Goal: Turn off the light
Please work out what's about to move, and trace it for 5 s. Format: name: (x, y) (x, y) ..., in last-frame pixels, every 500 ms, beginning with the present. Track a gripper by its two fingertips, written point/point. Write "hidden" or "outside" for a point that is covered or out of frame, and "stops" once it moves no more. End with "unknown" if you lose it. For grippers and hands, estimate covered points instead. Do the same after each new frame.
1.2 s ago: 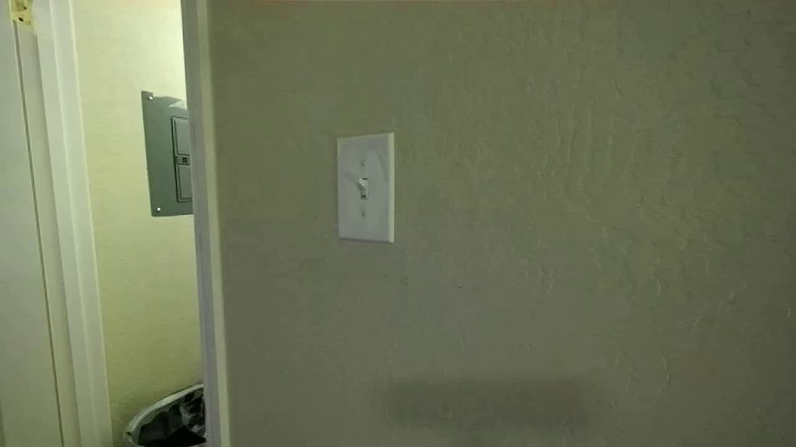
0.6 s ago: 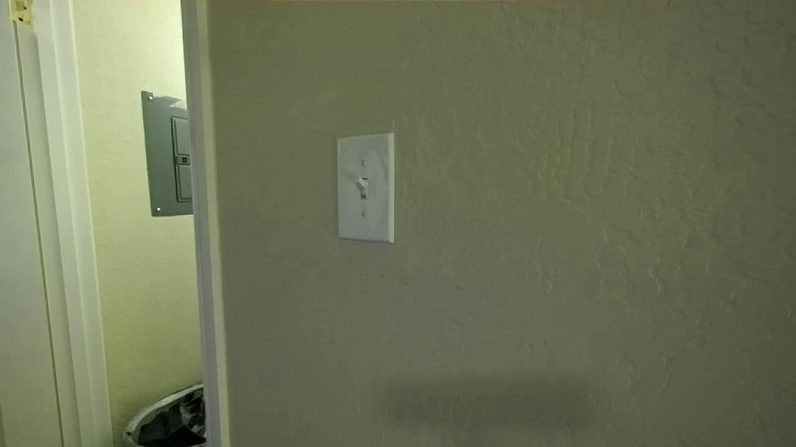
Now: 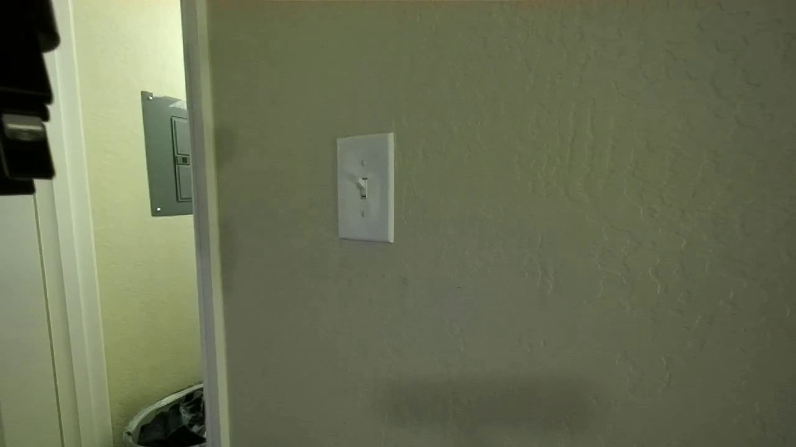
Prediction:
gripper: (36, 176)/(17, 194) (171, 244)/(141, 244) (199, 248)/(165, 247) (293, 274)/(252, 271) (332, 246)/(310, 246) (344, 194)/(342, 194) (340, 154)/(338, 155) (348, 168)/(345, 168) (353, 182)/(351, 182) (348, 216)/(346, 216) (327, 254)/(324, 253)

